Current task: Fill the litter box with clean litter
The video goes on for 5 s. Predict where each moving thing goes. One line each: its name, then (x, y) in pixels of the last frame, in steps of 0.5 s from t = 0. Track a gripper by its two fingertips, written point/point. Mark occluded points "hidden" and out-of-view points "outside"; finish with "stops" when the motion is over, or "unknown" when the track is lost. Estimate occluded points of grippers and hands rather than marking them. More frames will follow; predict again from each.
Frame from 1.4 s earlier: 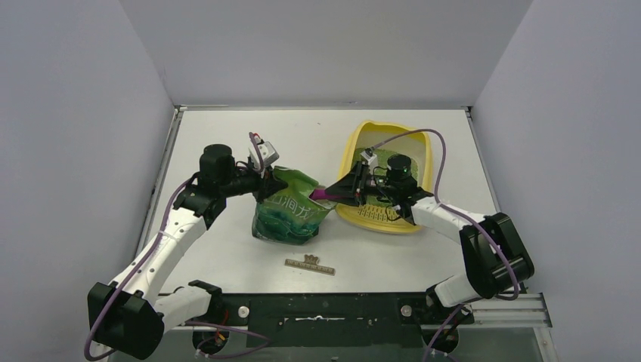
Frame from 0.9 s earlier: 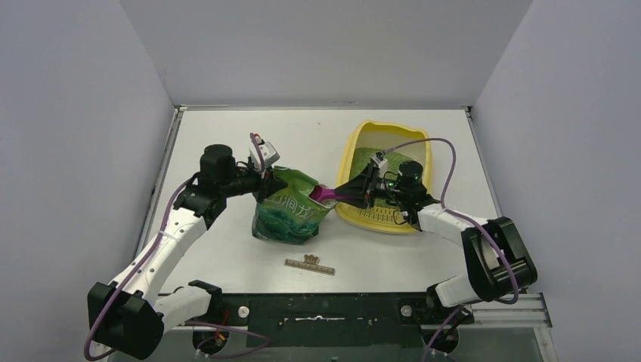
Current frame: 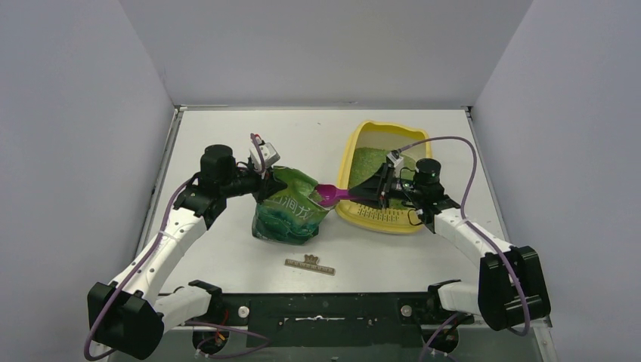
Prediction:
magenta scoop: (334, 195) (331, 194) (329, 193) (329, 192) (335, 193) (339, 194) (345, 191) (363, 180) (381, 168) (395, 158) (404, 160)
robot's right gripper: (349, 192)/(350, 197) (354, 193)/(355, 198) (343, 190)/(343, 195) (345, 190)/(345, 195) (353, 193)/(354, 197) (363, 194)/(363, 198) (372, 191)/(373, 196) (388, 183)/(388, 187) (405, 174)/(405, 179) (414, 168)/(413, 172) (419, 167)/(418, 172)

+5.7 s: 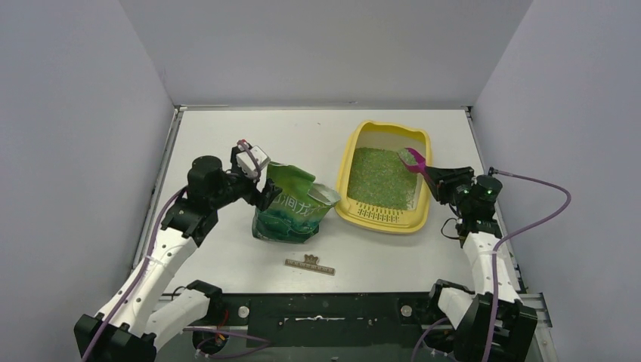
magenta scoop: (416, 163) (415, 164) (414, 165) (415, 161) (418, 156) (420, 158) (419, 157) (417, 157) (415, 162) (410, 171) (392, 174)
robot's right gripper: (426, 169)/(426, 175) (426, 163)/(426, 170) (419, 169)/(420, 176) (417, 167)/(419, 175) (417, 159)/(419, 166) (418, 160)/(420, 168) (416, 159)/(419, 166) (421, 158)/(423, 166) (415, 162)/(417, 169) (411, 176)/(414, 184) (394, 196)/(398, 202)

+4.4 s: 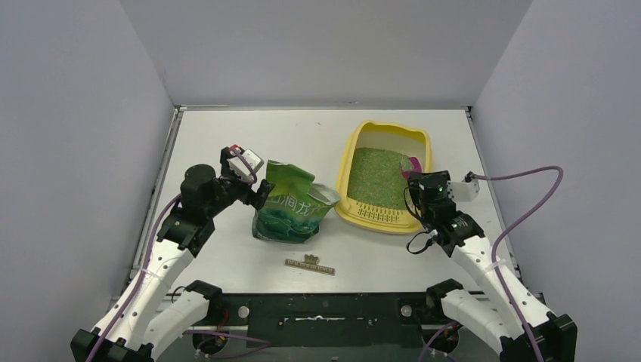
magenta scoop: (413, 170) (394, 174) (376, 178) (373, 169) (370, 167) (367, 165) (354, 176) (343, 188) (331, 192) (320, 197) (318, 200)
robot's left gripper: (250, 163)/(274, 183) (250, 163)/(274, 183) (251, 163)/(274, 184) (251, 163)/(274, 184) (253, 164)/(276, 185) (260, 172)/(280, 192) (265, 176)/(279, 191) (266, 176)/(282, 195) (277, 178)/(292, 201) (285, 189)/(288, 194) (286, 190)/(286, 191)
robot's right gripper: (412, 174)/(415, 181) (399, 193)/(403, 199) (383, 181)/(388, 187) (393, 157)/(399, 162) (400, 169)/(407, 173) (384, 163)/(390, 165) (371, 170)/(376, 172) (357, 183)/(363, 185) (337, 184)/(343, 186) (313, 205)/(320, 206) (320, 197)/(327, 196)

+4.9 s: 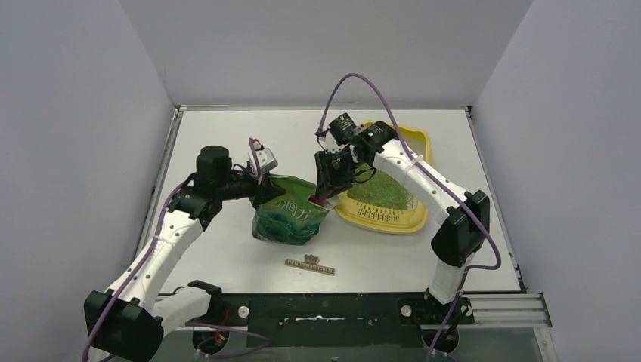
magenta scoop: (319, 200) (317, 201) (316, 202) (311, 201) (307, 200) (311, 197) (321, 194) (323, 193) (332, 196) stops
robot's right gripper: (320, 197)/(327, 196) (309, 203)/(316, 203) (309, 204)/(316, 204) (304, 202)/(310, 204) (302, 192)/(305, 196) (312, 188)/(314, 193) (329, 185)/(331, 190) (335, 188)/(337, 192) (346, 191)/(347, 196) stops

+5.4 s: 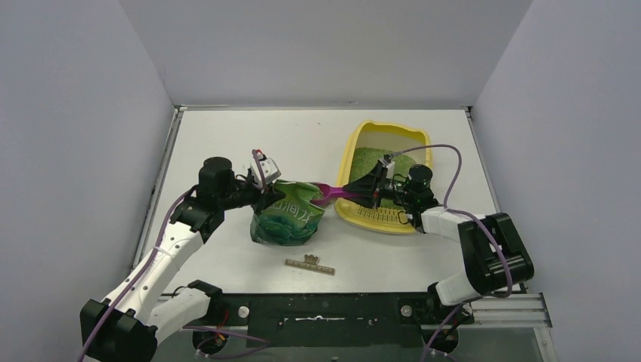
magenta scoop: (327, 193) (328, 194) (331, 194) (336, 195) (339, 196) (342, 197) (346, 195) (355, 191) (373, 174) (396, 151) (405, 153)
robot's left gripper: (285, 193)/(286, 195) (285, 193)/(286, 194) (285, 193)/(286, 195) (285, 193)/(286, 195) (285, 193)/(286, 195) (285, 193)/(286, 195) (285, 193)/(285, 194) (285, 193)/(285, 194) (285, 192)/(286, 193) (284, 191)/(285, 193) (274, 180)/(283, 194)
robot's right gripper: (343, 188)/(343, 194) (336, 193)/(336, 198) (341, 194)/(342, 198) (352, 194)/(353, 198) (359, 194)/(360, 198) (363, 194)/(364, 198) (372, 193)/(372, 197) (381, 190)/(381, 195) (398, 175)/(398, 180) (420, 155)/(419, 160) (424, 159)/(423, 164)

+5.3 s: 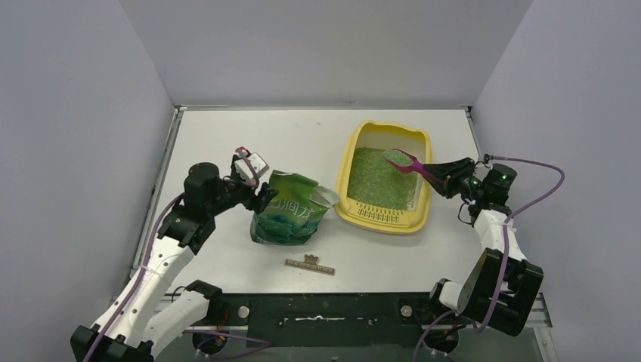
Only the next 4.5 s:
magenta scoop: (408, 163) (402, 160) (413, 155) (415, 157) (414, 164) (413, 170) (399, 188) (396, 201) (415, 201) (429, 189)
robot's left gripper: (262, 173)/(278, 190) (250, 169)/(269, 185) stops
robot's right gripper: (424, 166)/(424, 172) (414, 162)/(415, 168) (422, 155)/(423, 162) (426, 166)/(426, 174) (427, 171)/(428, 179) (425, 172)/(427, 179) (408, 186)/(410, 193) (408, 200)/(411, 206) (422, 200)/(427, 206) (441, 192)/(448, 197)

